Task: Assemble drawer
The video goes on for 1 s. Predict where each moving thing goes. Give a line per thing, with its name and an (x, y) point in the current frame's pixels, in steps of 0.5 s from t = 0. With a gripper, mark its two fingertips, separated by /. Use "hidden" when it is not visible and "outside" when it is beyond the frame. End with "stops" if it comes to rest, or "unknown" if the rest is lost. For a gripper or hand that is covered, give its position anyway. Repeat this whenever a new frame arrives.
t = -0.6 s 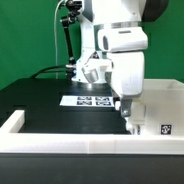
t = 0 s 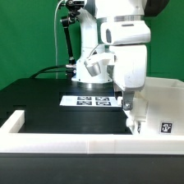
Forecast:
white drawer with knob: (141, 106) (147, 108) (154, 108)
gripper: (126, 109)/(119, 101) (132, 110)/(125, 102) (128, 111)/(121, 103)

